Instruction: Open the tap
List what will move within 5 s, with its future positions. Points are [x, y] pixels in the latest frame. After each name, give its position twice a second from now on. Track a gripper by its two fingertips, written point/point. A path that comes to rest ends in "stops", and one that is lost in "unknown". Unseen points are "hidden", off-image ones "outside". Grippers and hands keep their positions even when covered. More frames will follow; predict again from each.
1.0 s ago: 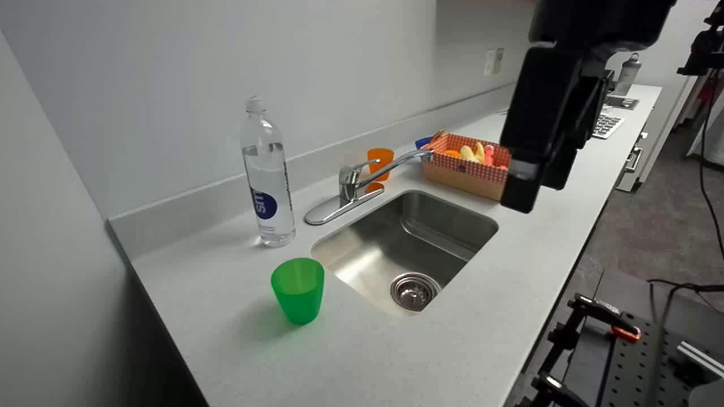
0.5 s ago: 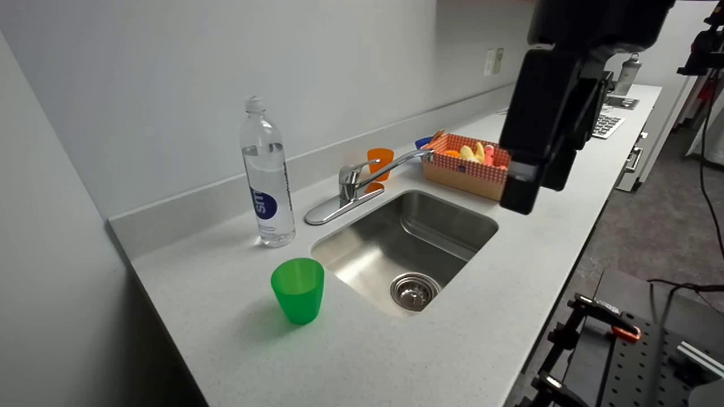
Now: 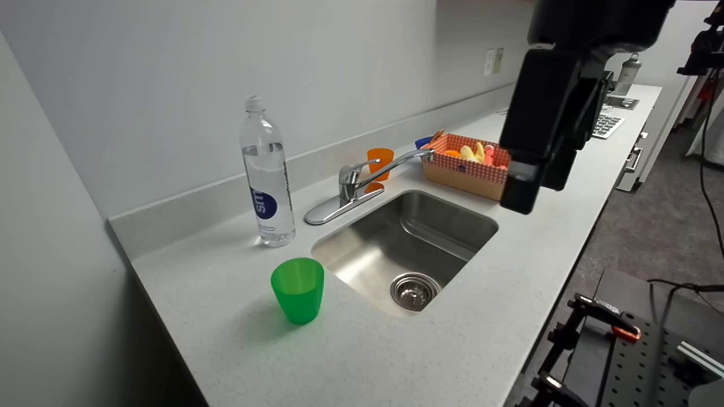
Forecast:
gripper: [548, 186]/[516, 208] [547, 187]/[513, 208] [529, 189]/[490, 207] [486, 174]/[443, 185] [451, 149]/[407, 156] [433, 149]/[389, 155] [433, 150]/[389, 156] [430, 162]/[387, 168] [422, 164]/[383, 170] [403, 158]/[367, 165] [390, 161]/[356, 170]

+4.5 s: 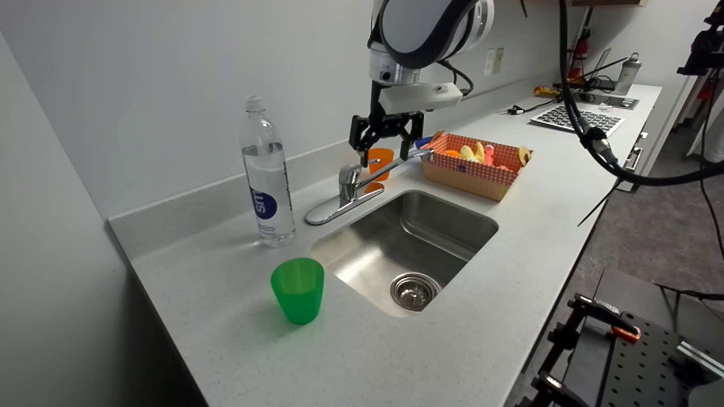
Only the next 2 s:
gripper: [402, 158]/[366, 165] [389, 161]/[356, 170] [381, 162]/[360, 169] [383, 164]/[373, 167] [370, 143]/[369, 144]

